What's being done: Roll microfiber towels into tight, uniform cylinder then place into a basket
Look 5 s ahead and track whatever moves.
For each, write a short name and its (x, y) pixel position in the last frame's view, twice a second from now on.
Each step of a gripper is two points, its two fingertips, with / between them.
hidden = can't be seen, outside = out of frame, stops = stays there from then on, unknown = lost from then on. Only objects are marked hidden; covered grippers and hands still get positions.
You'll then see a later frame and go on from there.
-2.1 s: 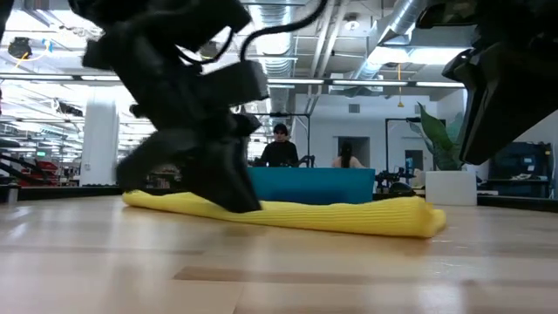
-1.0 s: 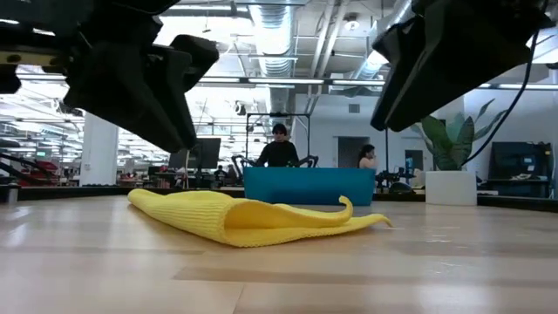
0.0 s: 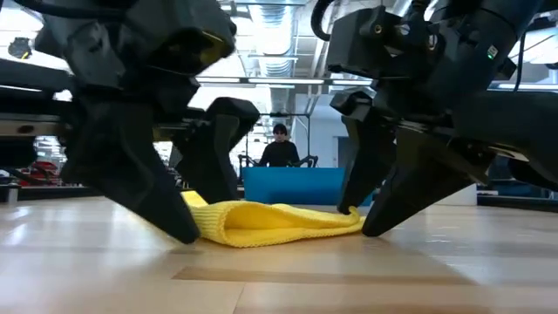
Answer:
yellow microfiber towel: (244, 218) (248, 217) (253, 215) (266, 167) (251, 101) (220, 92) (118, 87) (133, 90) (135, 106) (167, 110) (216, 104)
robot's left gripper: (239, 220)/(196, 238) (232, 231)/(210, 239) (224, 232)/(213, 236) (220, 137)/(220, 137) (223, 7)/(223, 6) outside outside outside outside outside outside
robot's right gripper: (370, 243)/(343, 217) (370, 245)/(359, 236) (366, 238)/(364, 236) (372, 155)/(372, 155) (342, 14)/(342, 14) outside outside outside outside outside outside

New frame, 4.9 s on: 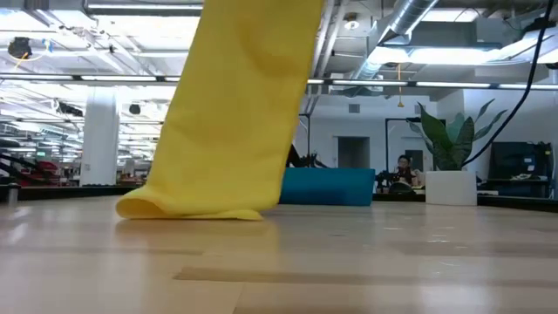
yellow microfiber towel: (231, 105) (160, 100) (143, 106) (227, 125) (143, 120) (148, 147) (166, 180) (153, 205) (144, 206) (135, 205) (134, 204)
robot's left gripper: outside outside outside outside outside outside (211, 74)/(211, 74) (195, 128)/(195, 128) (183, 147)/(183, 147) (191, 161)/(191, 162) (192, 160)/(190, 168)
robot's right gripper: outside outside outside outside outside outside (307, 51)/(307, 51) (292, 114)/(292, 114) (260, 139)/(260, 139) (261, 145)/(261, 145) (260, 146)/(262, 145)

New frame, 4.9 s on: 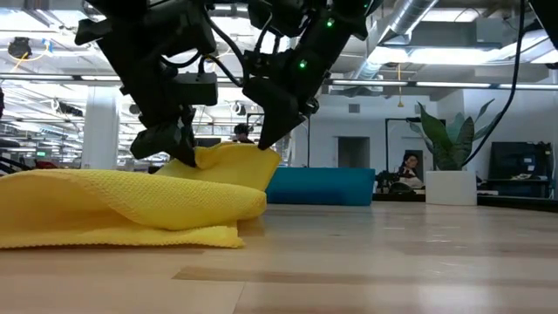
yellow microfiber towel: (135, 203) (129, 206) (123, 209) (122, 209) (122, 209) (122, 209) (122, 209) (122, 209) (122, 210) (122, 212) (126, 208)
robot's left gripper: (195, 159)/(193, 165) (179, 138)/(176, 145) (165, 129)/(159, 132) (147, 114)/(132, 109) (135, 189)/(120, 194) (130, 197)/(115, 202) (133, 195)/(120, 199) stops
robot's right gripper: (260, 146)/(262, 145) (258, 146)/(267, 144) (317, 59)/(320, 67) (317, 71)/(313, 83) (283, 152)/(288, 163) (263, 166)/(272, 184) (263, 162)/(274, 181) (268, 155)/(281, 173) (251, 197)/(265, 212) (239, 174)/(251, 190) (217, 130)/(228, 158)

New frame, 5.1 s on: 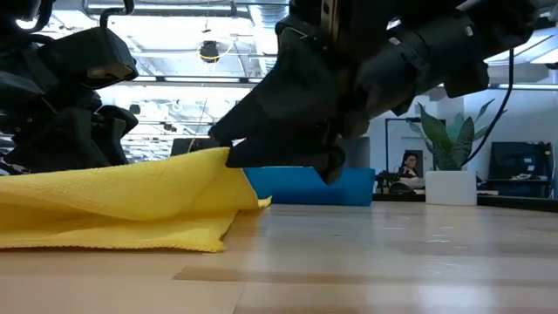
yellow microfiber towel: (126, 207) (116, 215) (116, 206) (115, 197) (114, 195) (114, 197) (119, 206) (123, 192) (127, 215) stops
robot's left gripper: (137, 193)/(125, 198) (138, 193)/(126, 197) (139, 192)/(128, 196) (145, 191)/(136, 195) (187, 151)/(183, 146) (191, 215)/(187, 215) (202, 211)/(204, 211) (204, 209)/(207, 209) (204, 207)/(207, 208) (180, 135)/(181, 136) (210, 146)/(214, 145)
robot's right gripper: (215, 127)/(226, 155) (221, 196)/(235, 214) (187, 160)/(201, 189) (145, 46)/(155, 99) (161, 95)/(172, 140) (156, 88)/(167, 136) (161, 119)/(174, 159) (138, 39)/(148, 97) (138, 2)/(144, 76) (226, 42)/(226, 93) outside/(295, 3)

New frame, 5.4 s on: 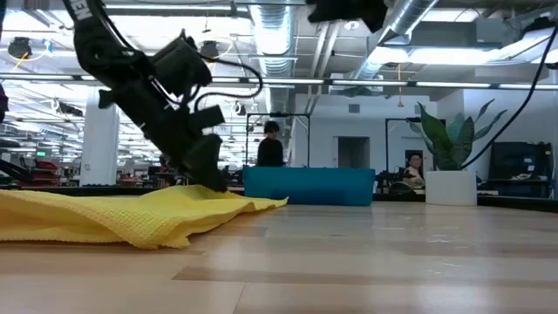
robot's left gripper: (220, 189)/(225, 191) (202, 185)/(208, 189) (189, 186)/(194, 190) (200, 187)/(206, 190) (189, 189)/(196, 192) (191, 193)/(195, 193) (157, 177)/(149, 176) (43, 123)/outside (12, 136)/outside (31, 154)/outside (88, 216)/(42, 240)
robot's right gripper: outside/(309, 18) (304, 13)/(308, 29) (304, 12)/(308, 29) (304, 12)/(308, 29) (306, 15)/(309, 31) (307, 17)/(311, 35) (329, 28)/(327, 47) outside (213, 85)/(213, 80) (151, 149)/(152, 138) (173, 181)/(165, 172)

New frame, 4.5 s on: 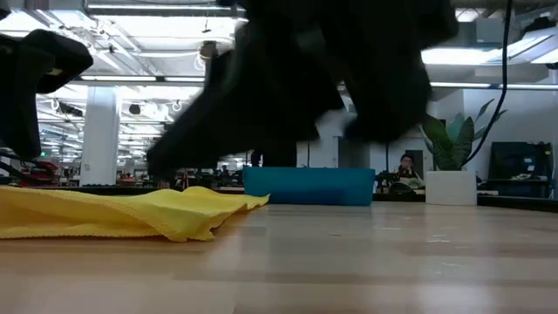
yellow microfiber towel: (122, 213) (131, 213) (139, 217) (143, 219) (142, 219) (146, 219) (172, 214) (199, 157) (212, 137) (227, 159) (243, 186)
robot's left gripper: (31, 154)/outside (88, 216)/(42, 240) (108, 227)/(56, 245) (68, 199)/outside (71, 237)/outside (68, 245)/(25, 263) (67, 234)/(66, 235) (45, 123)/(44, 123) outside (158, 103)/(158, 103) (195, 149)/(195, 149)
robot's right gripper: (151, 149)/(152, 138) (173, 181)/(165, 172) (244, 242)/(226, 225) (242, 238)/(237, 233) (241, 238)/(237, 234) (242, 240)/(238, 236) (258, 233)/(257, 232) (273, 145)/(270, 145) outside (293, 109)/(293, 109) (300, 172)/(300, 171)

